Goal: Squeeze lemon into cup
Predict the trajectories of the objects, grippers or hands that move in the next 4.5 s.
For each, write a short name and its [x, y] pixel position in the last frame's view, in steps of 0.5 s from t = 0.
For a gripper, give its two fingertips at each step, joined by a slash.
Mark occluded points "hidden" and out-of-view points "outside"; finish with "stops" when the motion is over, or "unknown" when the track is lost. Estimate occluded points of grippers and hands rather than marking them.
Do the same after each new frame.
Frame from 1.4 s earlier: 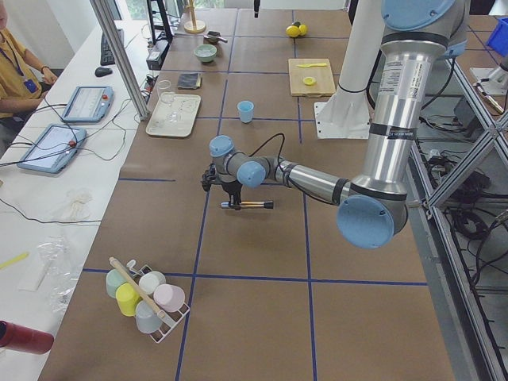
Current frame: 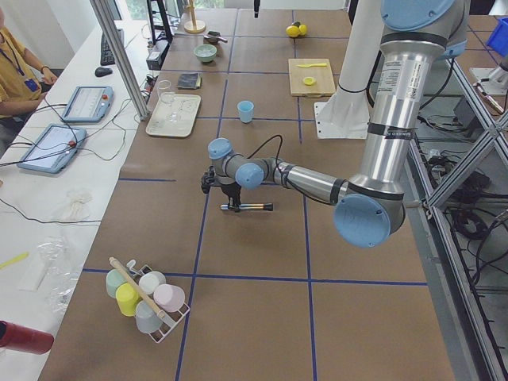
robot's left gripper: [238, 212]/[238, 206] [237, 210]/[238, 205] [237, 212]/[238, 204] [234, 210]/[237, 192] [213, 199]/[220, 180] [203, 229]/[214, 207] [213, 252]/[224, 227] [222, 261]/[233, 236] [228, 266]/[239, 240] [230, 266]/[241, 240]

